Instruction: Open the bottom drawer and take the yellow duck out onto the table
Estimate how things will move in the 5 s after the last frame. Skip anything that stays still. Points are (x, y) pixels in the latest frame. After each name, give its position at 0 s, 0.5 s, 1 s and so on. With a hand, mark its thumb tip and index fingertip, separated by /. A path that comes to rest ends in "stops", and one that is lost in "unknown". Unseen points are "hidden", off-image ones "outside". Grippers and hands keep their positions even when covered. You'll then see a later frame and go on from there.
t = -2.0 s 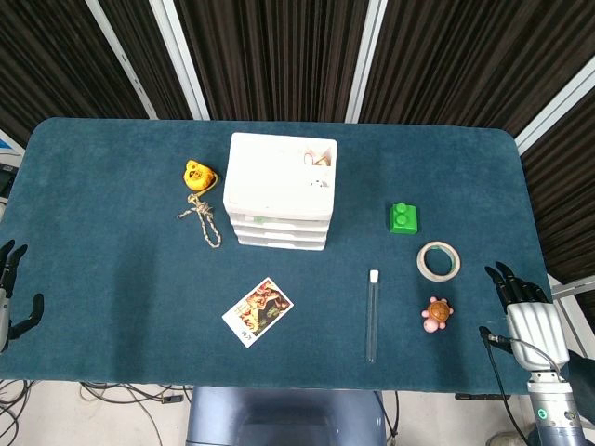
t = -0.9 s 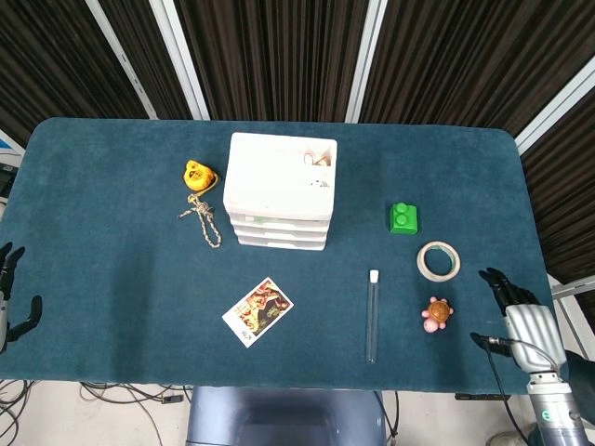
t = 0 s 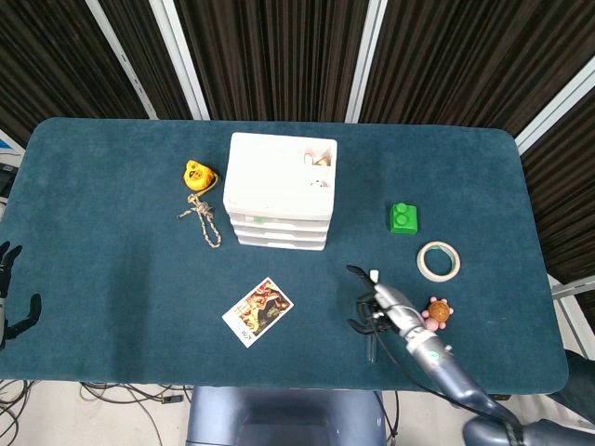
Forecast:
clear plastic drawer: (282, 220) (282, 220) (282, 220) (282, 220) (282, 220) (282, 220) (282, 220) (281, 221) (279, 223) (275, 230) (273, 237)
right robot hand: (350, 321)/(348, 267) (294, 307)/(294, 258) (274, 296)/(278, 254) (266, 289)/(271, 248) (263, 287)/(271, 247) (265, 281)/(272, 244) (263, 279)/(271, 243) (262, 277)/(268, 244) (261, 279)/(264, 247) (260, 289)/(258, 256) (261, 298)/(255, 266)

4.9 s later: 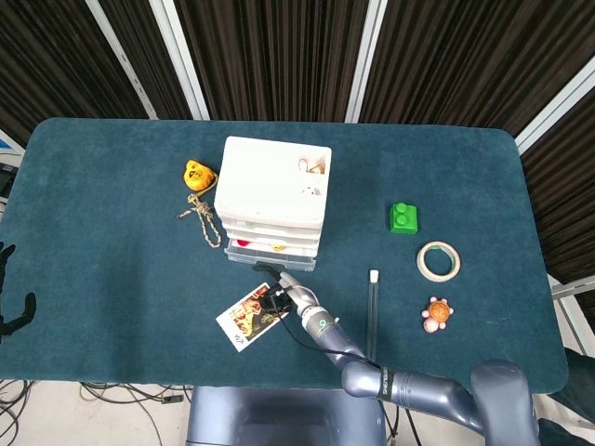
clear plastic drawer: (273, 237) (273, 237) (273, 237) (273, 237) (273, 237) (271, 249) (269, 262) (268, 268) stops
small yellow duck: (277, 244) (277, 244) (277, 244) (277, 244) (277, 244) (275, 257) (274, 270) (273, 275) stops
red cap: (243, 241) (243, 241) (243, 241) (243, 241) (243, 241) (241, 252) (239, 265) (238, 270) stops
right robot hand: (260, 298)/(255, 267) (265, 298)/(257, 265) (275, 293)/(266, 258) (279, 292)/(270, 256) (277, 292)/(269, 256) (275, 301)/(265, 270) (276, 314)/(264, 280) (276, 327)/(264, 280) (282, 298)/(266, 250) (275, 287)/(256, 246) (269, 293)/(249, 260)

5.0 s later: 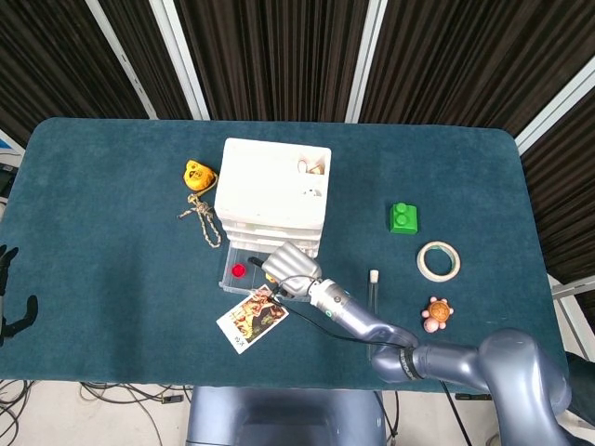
small yellow duck: (273, 275) (273, 275) (273, 275) hidden hidden hidden hidden (268, 274) (289, 271) (326, 273) (334, 280)
right robot hand: (269, 294)/(249, 260) (266, 291)/(251, 259) (265, 289)/(252, 261) (265, 288)/(254, 262) (265, 286)/(254, 264) (264, 284)/(256, 266) (263, 283)/(256, 266) (263, 283)/(255, 265) (286, 282)/(276, 259) (322, 283)/(315, 261) (330, 290)/(325, 270)

